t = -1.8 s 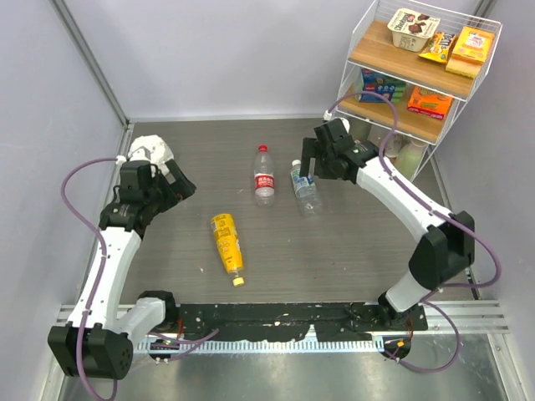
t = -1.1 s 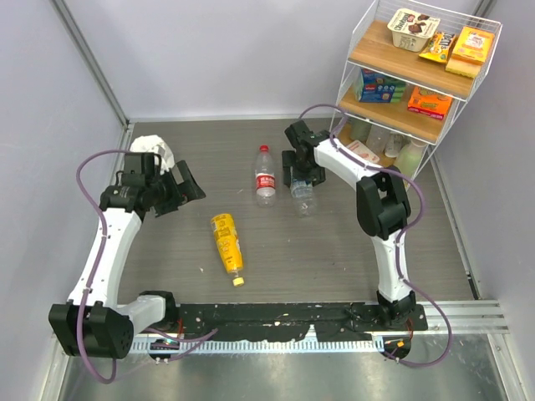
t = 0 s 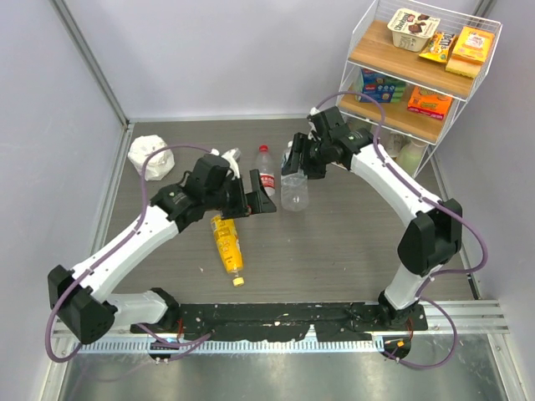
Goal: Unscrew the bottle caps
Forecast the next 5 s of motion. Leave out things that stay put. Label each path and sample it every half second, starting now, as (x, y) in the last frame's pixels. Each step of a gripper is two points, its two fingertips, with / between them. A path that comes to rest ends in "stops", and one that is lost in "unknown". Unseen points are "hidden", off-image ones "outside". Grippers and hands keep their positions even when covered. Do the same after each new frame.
clear water bottle with blue-green label and white cap: (294, 178) (303, 172) (298, 174) (292, 178) (284, 182) (278, 186) (277, 188) (277, 190) (288, 183) (291, 181) (286, 183)
robot's left gripper: (248, 213)/(274, 207) (274, 203)/(298, 195) (284, 201)/(308, 194) (291, 194)/(305, 190) (282, 192)/(298, 189) (269, 208)/(285, 207) (269, 211)/(285, 210) (265, 213)/(286, 211) (273, 189)/(297, 185) (279, 195)/(302, 195) (285, 197)/(300, 198)
robot's right gripper: (285, 173)/(300, 177) (293, 166)/(308, 172) (289, 168)/(303, 175) (286, 169)/(300, 176) (280, 152)/(299, 163) (282, 138)/(302, 152) (278, 151)/(288, 160) (279, 157)/(286, 162) (296, 144)/(304, 150) (300, 142)/(308, 148) (296, 141)/(309, 151)

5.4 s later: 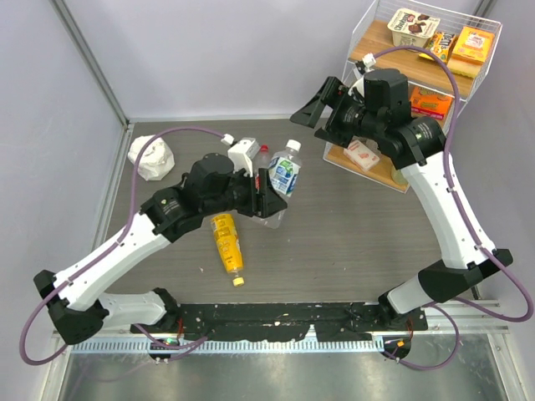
clear water bottle with blue-green label and white cap: (280, 185) (271, 185) (271, 185) (272, 186) (271, 185) (271, 184) (277, 183) (286, 186) (276, 191) (266, 194) (268, 194)
robot's left gripper: (270, 200)/(285, 204) (257, 199)/(274, 205) (260, 199)/(277, 206) (260, 199)/(278, 206) (257, 199)/(275, 205) (263, 199)/(279, 205) (281, 198)/(291, 205) (285, 203)/(295, 211) (275, 206)/(288, 213) (255, 211)/(273, 216) (255, 210)/(274, 215)
robot's right gripper: (292, 119)/(315, 133) (273, 136)/(294, 146) (277, 137)/(293, 146) (280, 141)/(290, 147) (276, 140)/(284, 144) (277, 133)/(281, 135) (286, 121)/(283, 120) (288, 125)/(284, 123) (294, 110)/(301, 119) (294, 117)/(316, 131) (273, 144)/(299, 155)

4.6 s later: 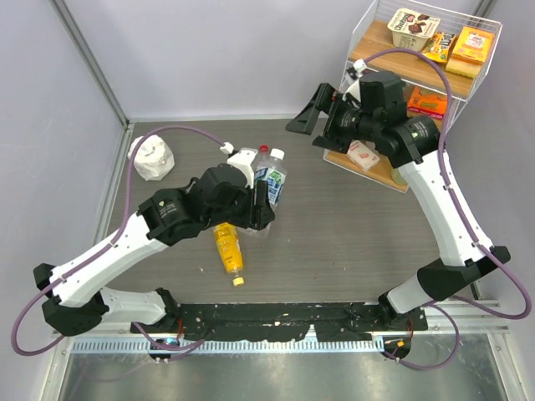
clear water bottle with blue-green label and white cap: (266, 194) (268, 195) (268, 195) (268, 197) (269, 198) (274, 197) (280, 193) (285, 198) (275, 197) (265, 196) (265, 195)
robot's left gripper: (254, 210)/(273, 215) (255, 210)/(274, 215) (255, 210)/(275, 214) (255, 212)/(274, 217) (254, 213)/(273, 218) (265, 213)/(282, 218) (276, 209)/(290, 215) (279, 212)/(292, 219) (273, 220)/(287, 225) (254, 213)/(272, 217) (252, 210)/(271, 214)
robot's right gripper: (288, 127)/(313, 141) (275, 146)/(299, 157) (274, 153)/(291, 162) (273, 155)/(282, 160) (271, 155)/(279, 160) (276, 148)/(280, 150) (278, 138)/(278, 138) (282, 138)/(280, 139) (289, 114)/(300, 123) (280, 121)/(303, 136) (264, 148)/(290, 159)

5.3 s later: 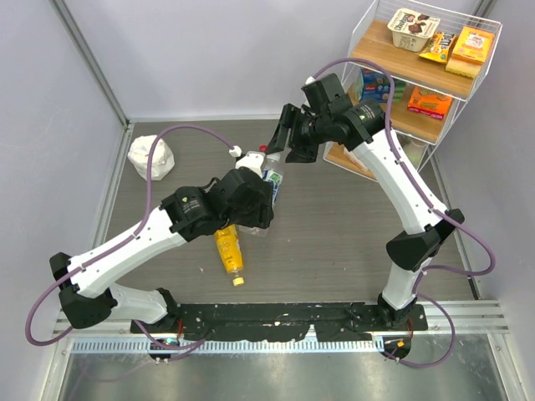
clear water bottle with blue-green label and white cap: (265, 195) (265, 196) (268, 197) (277, 195) (284, 191) (286, 198) (283, 208) (277, 203) stops
robot's left gripper: (252, 210)/(271, 214) (251, 212)/(270, 217) (254, 213)/(272, 217) (270, 212)/(285, 218) (282, 208)/(295, 215) (287, 213)/(298, 220) (275, 226)/(289, 231) (263, 220)/(280, 224) stops
robot's right gripper: (267, 152)/(286, 160) (267, 157)/(277, 161) (270, 156)/(279, 159) (281, 145)/(285, 148) (284, 137)/(283, 137) (294, 136)/(290, 135) (299, 109)/(306, 117) (292, 131)/(316, 145) (275, 156)/(298, 164) (276, 161)/(293, 169) (277, 161)/(286, 166)

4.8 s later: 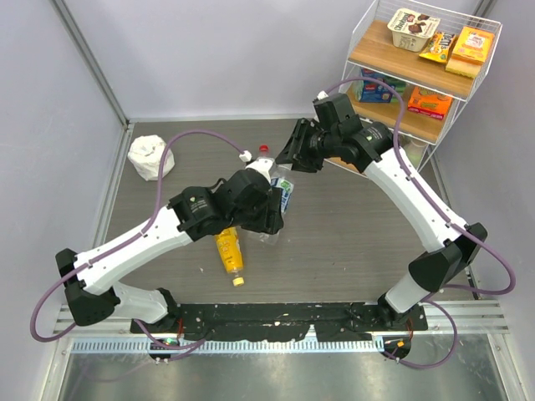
clear water bottle with blue-green label and white cap: (275, 202) (273, 201) (279, 197) (284, 195) (284, 203) (275, 200) (269, 194) (267, 192) (267, 193) (267, 190) (274, 182)
robot's left gripper: (263, 219)/(281, 223) (261, 218)/(280, 222) (272, 213)/(289, 217) (281, 210)/(294, 216) (278, 223)/(292, 229) (266, 221)/(282, 226) (256, 212)/(275, 217) (257, 209)/(276, 215) (254, 209)/(274, 214) (256, 207)/(275, 213) (271, 201)/(289, 207)
robot's right gripper: (277, 161)/(287, 167) (275, 159)/(283, 163) (280, 146)/(283, 148) (284, 141)/(282, 141) (293, 133)/(289, 133) (293, 116)/(304, 122) (266, 137)/(291, 147) (272, 150)/(289, 157) (271, 152)/(280, 156) (269, 146)/(274, 148) (275, 134)/(274, 134)

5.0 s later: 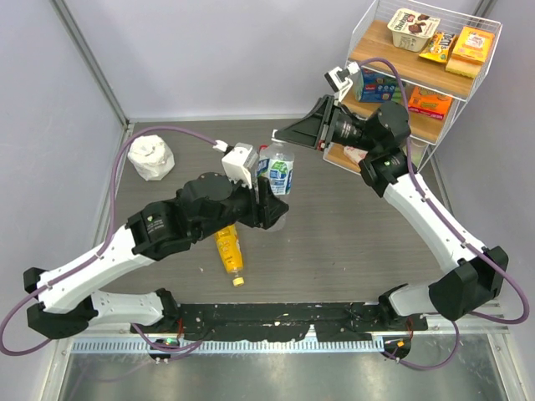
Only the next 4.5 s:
clear water bottle with blue-green label and white cap: (274, 182) (279, 184) (281, 201) (275, 198) (275, 197) (275, 199) (273, 197) (278, 195) (288, 186) (295, 188)
robot's left gripper: (271, 201)/(288, 207) (275, 202)/(292, 209) (270, 218)/(287, 226) (261, 215)/(280, 221) (259, 214)/(279, 219) (258, 215)/(277, 221) (256, 215)/(276, 221) (269, 214)/(287, 219) (288, 208)/(304, 214) (296, 210)/(310, 218)
robot's right gripper: (275, 134)/(274, 134) (281, 133)/(279, 134) (290, 114)/(296, 120) (291, 121)/(314, 136) (275, 151)/(298, 162) (281, 157)/(289, 161) (275, 155)/(282, 158) (282, 145)/(284, 147) (288, 131)/(285, 131) (294, 132)/(289, 132)

